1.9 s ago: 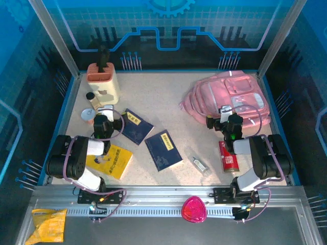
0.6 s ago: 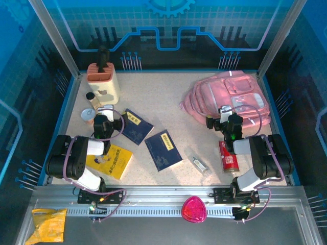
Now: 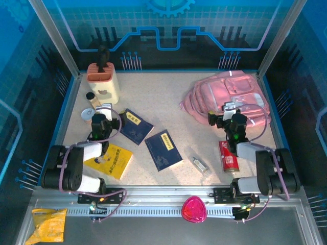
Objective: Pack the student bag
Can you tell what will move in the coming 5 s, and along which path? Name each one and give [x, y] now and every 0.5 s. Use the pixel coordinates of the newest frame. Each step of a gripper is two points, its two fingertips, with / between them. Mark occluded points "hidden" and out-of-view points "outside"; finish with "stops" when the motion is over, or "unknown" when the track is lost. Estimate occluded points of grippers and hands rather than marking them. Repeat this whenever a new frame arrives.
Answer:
pink backpack: [227, 100] [227, 100] [227, 100] [227, 100] [227, 100] [222, 98] [208, 94] [195, 97] [188, 99] stops
robot's left gripper: [105, 112]/[122, 112] [99, 108]/[115, 103] [125, 120]/[138, 113] [147, 128]/[161, 124] [157, 121]/[172, 118] [160, 114]/[176, 113] [154, 113]/[171, 113] [153, 118]/[169, 116] [158, 122]/[174, 118] [166, 129]/[181, 123] [169, 130]/[184, 125]
robot's right gripper: [212, 112]/[229, 109] [229, 109]/[245, 116] [222, 124]/[236, 135] [234, 123]/[243, 139] [235, 119]/[240, 134] [233, 118]/[235, 123] [212, 114]/[213, 115] [203, 116]/[203, 117] [208, 112]/[214, 119] [209, 115]/[215, 123] [206, 113]/[207, 114]

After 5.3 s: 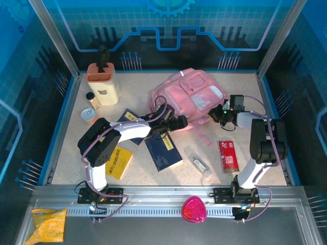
robot's left gripper: [169, 127]/[184, 123] [165, 117]/[179, 114] [176, 120]/[188, 121] [193, 133]/[201, 137] [199, 128]/[206, 131] [202, 125]/[202, 125] [194, 125]/[194, 125] [187, 124]/[187, 124] [194, 126]/[194, 127] [192, 130]/[193, 130] [193, 131]/[193, 131]
robot's right gripper: [208, 115]/[208, 115] [208, 114]/[209, 115] [208, 116]/[209, 117] [210, 116]/[210, 116] [210, 116]/[210, 116] [210, 116]/[210, 116] [211, 115]/[211, 115] [214, 108]/[214, 109] [218, 100]/[221, 107] [211, 112]/[218, 123] [199, 119]/[204, 130]

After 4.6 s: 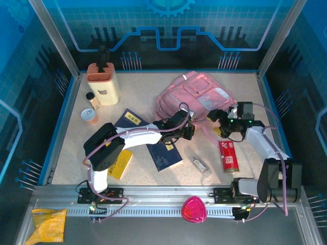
pink backpack: [195, 99] [195, 99] [195, 99] [197, 99] [195, 99] [195, 101] [197, 103] [199, 102] [199, 100] [196, 104] [194, 106]
robot's left gripper: [192, 130]/[193, 130] [193, 130]/[193, 131] [194, 131]/[194, 131] [185, 125]/[185, 125] [182, 128]/[183, 128] [189, 131]/[189, 131] [194, 133]/[194, 133] [194, 133]/[194, 133] [182, 128]/[182, 128] [190, 132]/[190, 132] [195, 136]/[195, 136]
robot's right gripper: [207, 117]/[214, 128] [198, 118]/[203, 129] [198, 122]/[199, 124] [204, 115]/[204, 116] [207, 112]/[208, 113] [208, 112]/[217, 121] [199, 122]/[204, 132] [206, 124]/[206, 124] [214, 115]/[214, 116] [215, 107]/[222, 116] [209, 123]/[218, 135]

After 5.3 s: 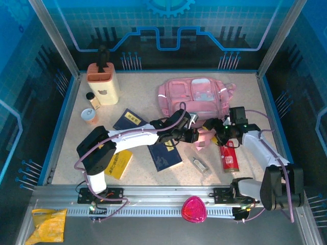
robot's left gripper: [198, 137]/[198, 137] [197, 136]/[197, 136] [176, 127]/[176, 127] [166, 119]/[166, 119] [163, 105]/[163, 105] [159, 100]/[161, 99] [148, 102]/[157, 100] [140, 126]/[151, 123] [136, 153]/[148, 149] [138, 157]/[147, 153] [142, 155]/[150, 151]
robot's right gripper: [204, 127]/[211, 138] [211, 125]/[212, 127] [219, 119]/[220, 121] [221, 117]/[222, 118] [213, 119]/[214, 120] [202, 120]/[207, 126] [201, 120]/[214, 128] [188, 132]/[202, 134] [174, 153]/[189, 151] [170, 153]/[182, 151] [169, 155]/[180, 154]

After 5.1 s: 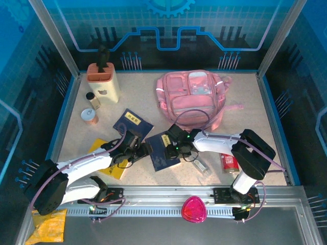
navy book with long yellow label: [162, 151] [156, 154] [156, 154] [156, 154] [156, 154] [158, 154] [158, 153] [158, 153] [158, 148] [160, 136] [166, 125]
robot's left gripper: [142, 155]/[150, 151] [141, 156]/[148, 152] [142, 157]/[149, 154] [142, 157]/[150, 154] [143, 157]/[150, 154] [145, 157]/[152, 155] [144, 158]/[152, 155] [144, 158]/[152, 155] [144, 154]/[153, 151] [138, 139]/[147, 132] [155, 131]/[159, 127]
robot's right gripper: [168, 156]/[178, 155] [166, 158]/[172, 157] [162, 157]/[170, 157] [161, 153]/[169, 154] [162, 151]/[171, 152] [165, 155]/[174, 156] [163, 153]/[169, 154] [165, 153]/[167, 154] [165, 150]/[165, 150] [173, 135]/[173, 136] [174, 126]/[175, 126]

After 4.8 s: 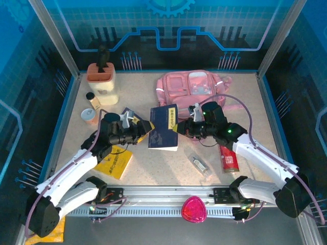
pink backpack: [192, 104] [192, 104] [192, 104] [192, 104] [192, 104] [192, 104] [192, 104] [192, 104] [190, 104] [185, 105] [180, 106]
navy book with long yellow label: [163, 128] [169, 121] [175, 114] [186, 112] [202, 114] [217, 115] [224, 119] [226, 122] [225, 122] [223, 123] [216, 126]
robot's left gripper: [147, 134]/[154, 127] [158, 128]/[158, 127] [166, 120]/[166, 119] [171, 116]/[172, 116] [174, 118]/[176, 117] [171, 114]/[179, 117] [184, 111]/[192, 119] [191, 112]/[197, 121] [193, 114]/[194, 115] [185, 101]/[185, 101] [178, 88]/[178, 88]
robot's right gripper: [175, 129]/[175, 129] [175, 124]/[176, 125] [175, 124]/[184, 132] [185, 115]/[187, 121] [188, 120]/[189, 121] [217, 122]/[218, 123] [227, 129]/[228, 130] [227, 128]/[228, 129] [226, 131]/[227, 132] [228, 129]/[229, 131] [207, 136]/[208, 137]

